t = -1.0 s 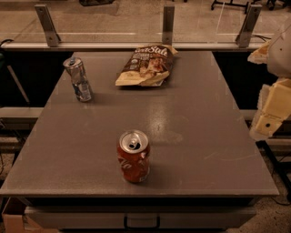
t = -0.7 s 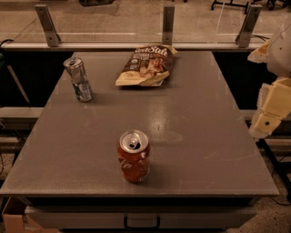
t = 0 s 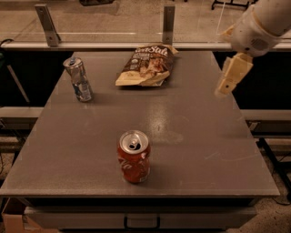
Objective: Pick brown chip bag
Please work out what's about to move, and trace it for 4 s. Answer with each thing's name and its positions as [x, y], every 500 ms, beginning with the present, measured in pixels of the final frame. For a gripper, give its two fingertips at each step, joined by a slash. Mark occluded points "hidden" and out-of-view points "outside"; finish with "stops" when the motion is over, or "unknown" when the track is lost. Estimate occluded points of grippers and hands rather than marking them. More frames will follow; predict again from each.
brown chip bag: [147, 66] [147, 66] [147, 66] [144, 66] [137, 66] [130, 65] [126, 66] [128, 66] [136, 65]
robot gripper: [219, 95]/[220, 36] [194, 81]/[199, 35] [177, 78]/[186, 39] [165, 76]/[175, 43] [158, 75]/[166, 46] [151, 74]/[157, 48] [153, 66]/[155, 52] [160, 57]/[160, 54] [169, 50]/[168, 47]

